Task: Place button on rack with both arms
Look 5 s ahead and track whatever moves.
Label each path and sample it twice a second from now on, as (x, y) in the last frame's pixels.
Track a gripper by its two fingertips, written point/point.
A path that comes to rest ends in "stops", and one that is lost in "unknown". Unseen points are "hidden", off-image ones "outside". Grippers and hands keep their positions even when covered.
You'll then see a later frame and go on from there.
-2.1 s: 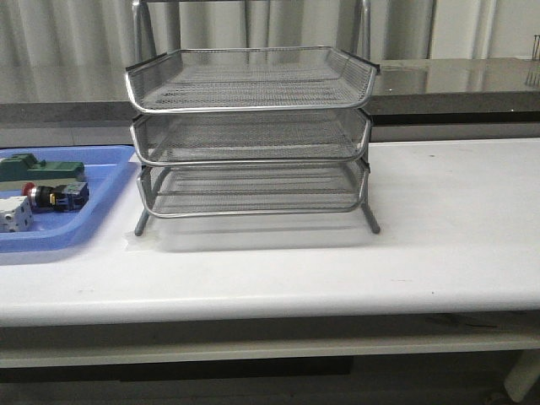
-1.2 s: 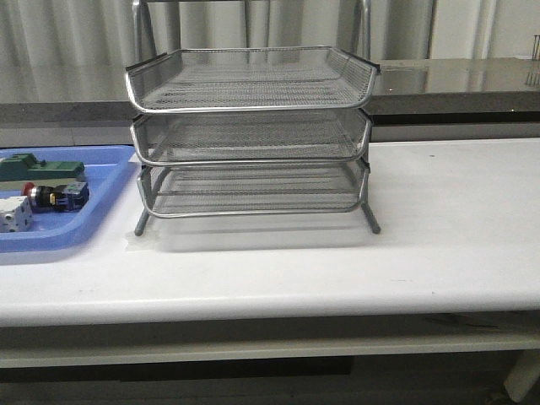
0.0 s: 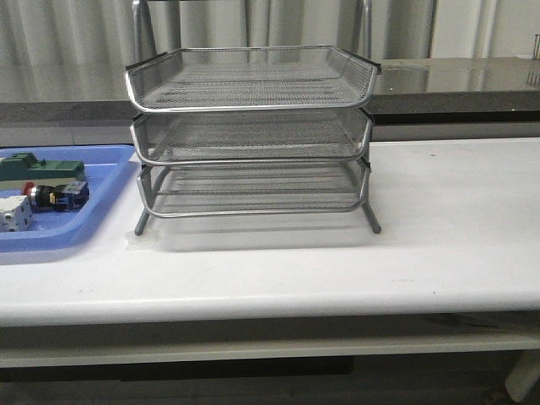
robot's right gripper: outside (488, 137)/(488, 137) (462, 126)/(492, 147) (409, 127)/(442, 156) (358, 134)/(381, 165) (332, 155)/(352, 185) (323, 146)/(342, 176) (325, 147)/(344, 176) (317, 148)/(335, 177) (318, 151)/(328, 168) (319, 159)/(328, 176)

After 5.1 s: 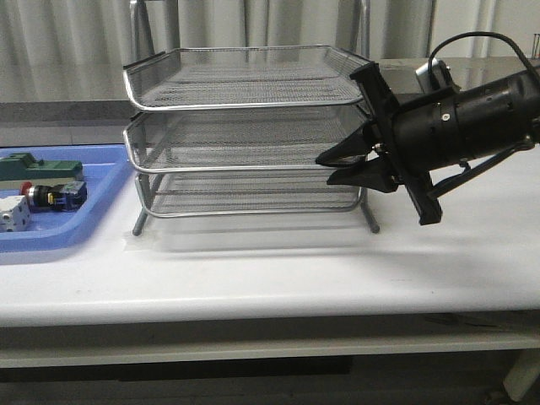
silver mesh tray: (249, 139) (247, 150) (243, 164) (239, 177) (239, 177) (241, 176) stops
robot's right gripper: (319, 169)/(328, 186) (321, 197)/(328, 214) (324, 233)/(331, 250) (326, 264)/(333, 282) (321, 260)/(344, 314) (364, 189)/(388, 241) (410, 193)/(450, 242) (517, 130)/outside outside outside outside

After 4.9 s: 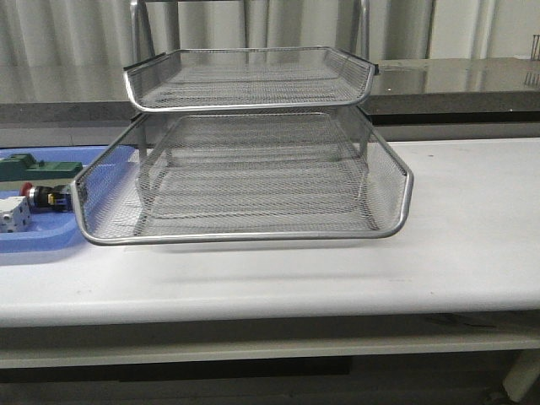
robot's left gripper: outside outside outside outside outside outside outside outside (2, 104)/(21, 133) (41, 140)/(50, 167) (55, 161)/(64, 187)

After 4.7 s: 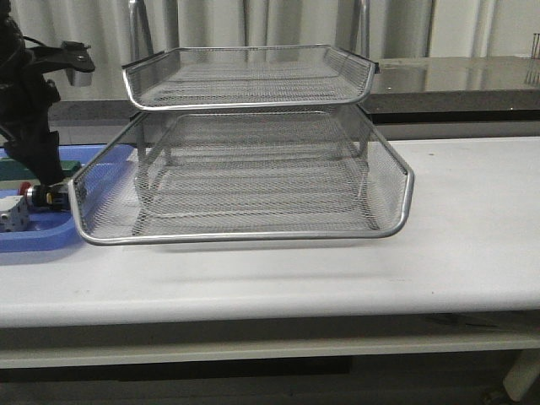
red-capped push button: (55, 196) (53, 196) (43, 196) (29, 196) (25, 170) (12, 79) hidden hidden (203, 91) (215, 139) (218, 172)
robot's left gripper: (46, 153)/(55, 180) (60, 165)/(69, 191) (52, 175)/(61, 200) (44, 191)/(50, 207) (42, 173)/(47, 185) (21, 77)/(30, 88) outside outside (245, 90)/(250, 102) (255, 126)/(261, 141) (254, 123)/(262, 145)

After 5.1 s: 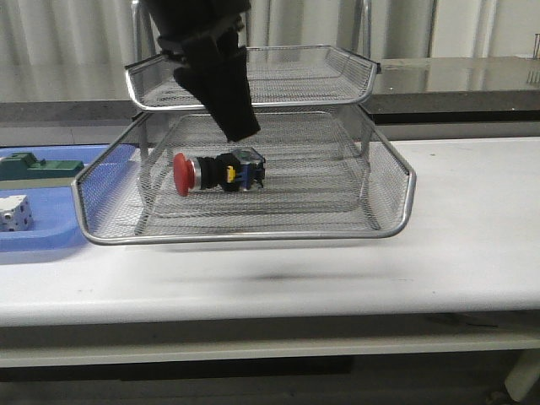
robot's left gripper: (251, 113)/(259, 135) outside outside outside outside outside stops
robot's right gripper: outside outside outside outside outside outside outside outside (402, 192)/(402, 192) (316, 268)/(316, 268) (303, 300)/(303, 300)

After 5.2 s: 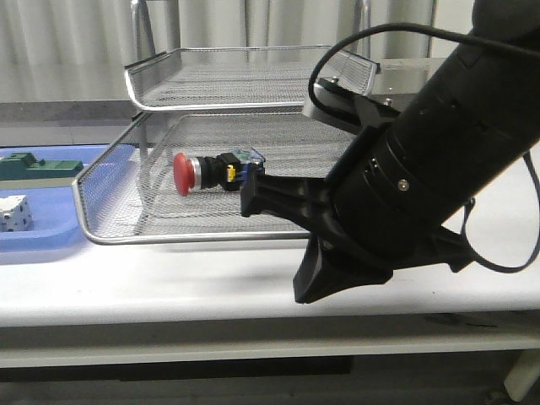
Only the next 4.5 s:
silver mesh tray: (246, 175) (246, 168) (249, 144) (250, 139) stops
red-capped push button: (219, 171) (224, 164) (229, 138) (231, 130) stops
robot's right gripper: (303, 293)/(303, 293) (295, 281)/(295, 281) (297, 208)/(297, 208) (285, 192)/(285, 192) (283, 189)/(283, 189) (282, 170)/(282, 170) (384, 171)/(384, 171) outside outside outside

